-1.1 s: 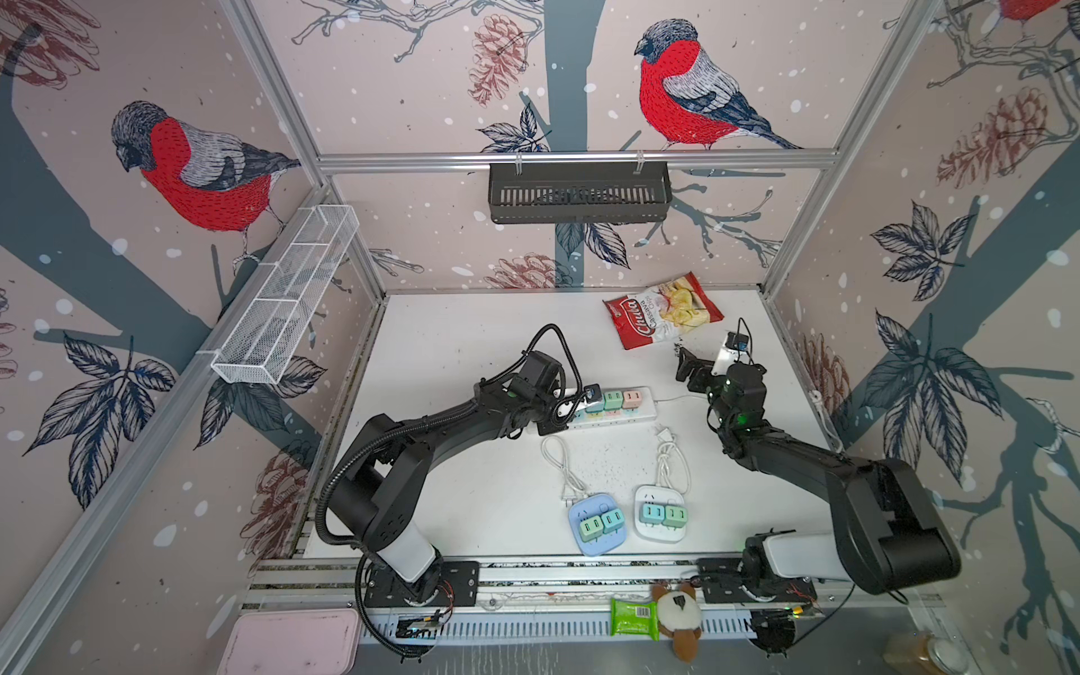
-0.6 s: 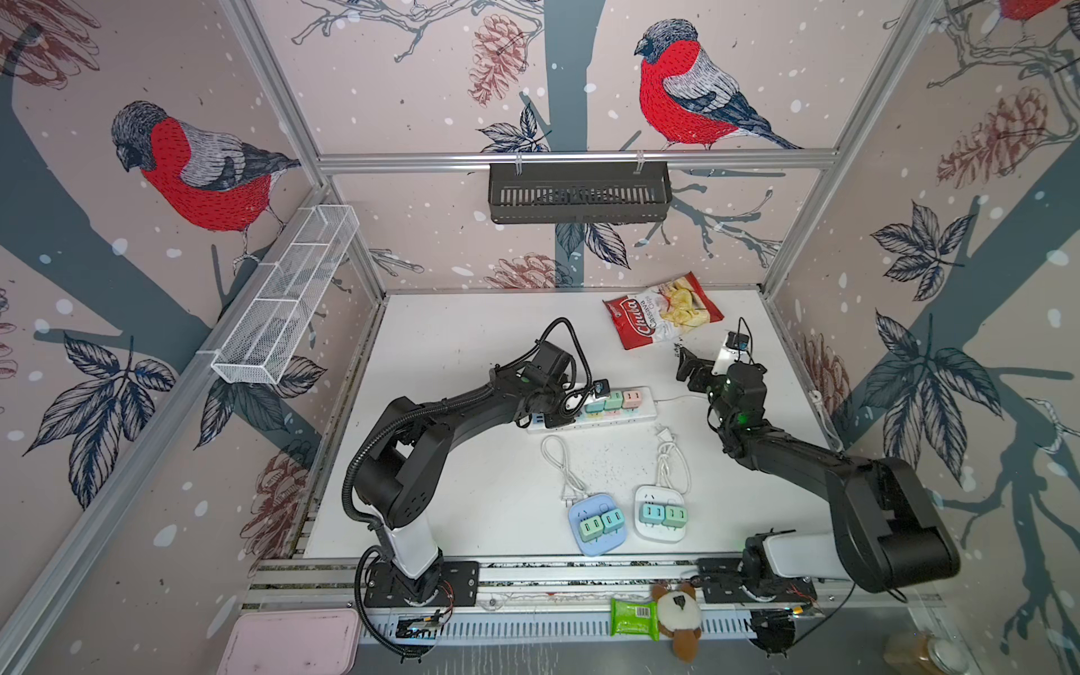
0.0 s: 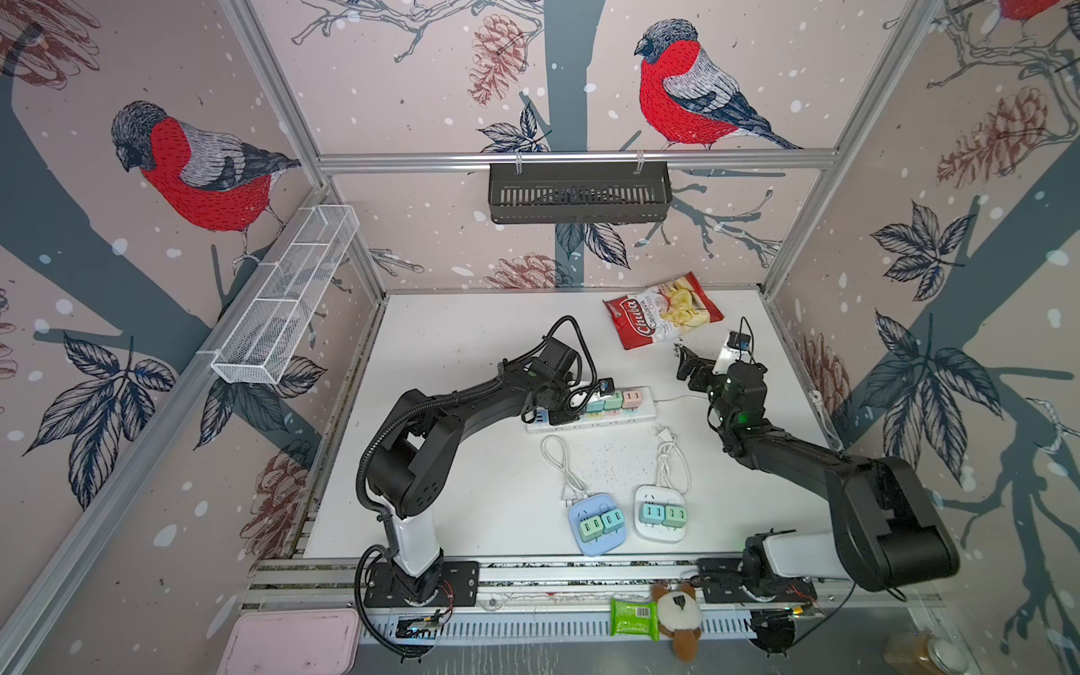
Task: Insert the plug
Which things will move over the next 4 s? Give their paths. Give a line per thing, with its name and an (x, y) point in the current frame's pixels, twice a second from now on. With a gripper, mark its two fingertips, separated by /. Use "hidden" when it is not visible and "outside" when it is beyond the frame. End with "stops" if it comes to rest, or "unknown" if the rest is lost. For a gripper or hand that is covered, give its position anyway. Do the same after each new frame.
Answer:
robot's left gripper: (582, 401)/(583, 413) (589, 399)/(590, 410) (587, 401)/(589, 411) (581, 391)/(587, 421) (562, 349)/(577, 393) (454, 360)/(498, 371) (418, 383)/(463, 379) (404, 388)/(446, 378) (406, 386)/(449, 376)
robot's right gripper: (683, 349)/(721, 356) (684, 349)/(722, 356) (684, 349)/(722, 356) (684, 349)/(722, 356) (689, 346)/(729, 353) (707, 344)/(748, 357) (712, 350)/(755, 361) (713, 365)/(757, 373) (708, 370)/(751, 375)

